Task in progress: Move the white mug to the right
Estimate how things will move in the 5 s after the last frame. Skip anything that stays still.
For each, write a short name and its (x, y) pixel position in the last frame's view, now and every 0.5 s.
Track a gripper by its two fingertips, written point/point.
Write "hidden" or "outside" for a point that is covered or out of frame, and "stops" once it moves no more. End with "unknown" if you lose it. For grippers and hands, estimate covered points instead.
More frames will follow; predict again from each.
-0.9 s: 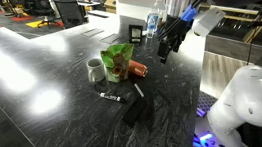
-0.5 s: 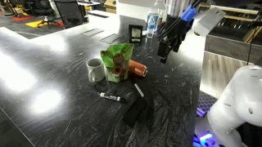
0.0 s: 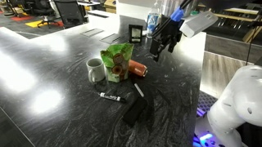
white mug: (95, 71) (95, 71) (95, 71) (95, 71) (95, 71) (95, 71) (95, 71) (95, 71) (95, 69) (95, 67) (95, 59)
gripper: (169, 51)/(156, 59) (152, 56)/(135, 59) (131, 59)/(112, 60) (117, 63)/(97, 63) (107, 67)/(87, 67) (101, 69)/(82, 69) (100, 72)/(81, 73) (99, 73)/(83, 75) (98, 75)/(91, 76) (96, 74)/(93, 75) (99, 64)/(96, 65)

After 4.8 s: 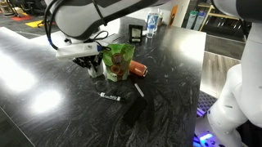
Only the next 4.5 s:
white mug: (95, 66) (96, 47) (95, 30) (106, 19) (125, 30) (141, 39) (151, 48) (158, 60) (160, 61) (162, 61)
gripper: (97, 70)/(93, 71) (100, 52)/(96, 52) (96, 33)/(93, 33) (107, 22)/(104, 22) (128, 32)/(125, 32) (144, 43)/(141, 43) (155, 52)/(152, 52) (159, 63)/(156, 63) (163, 65)/(159, 64) (167, 57)/(155, 55)

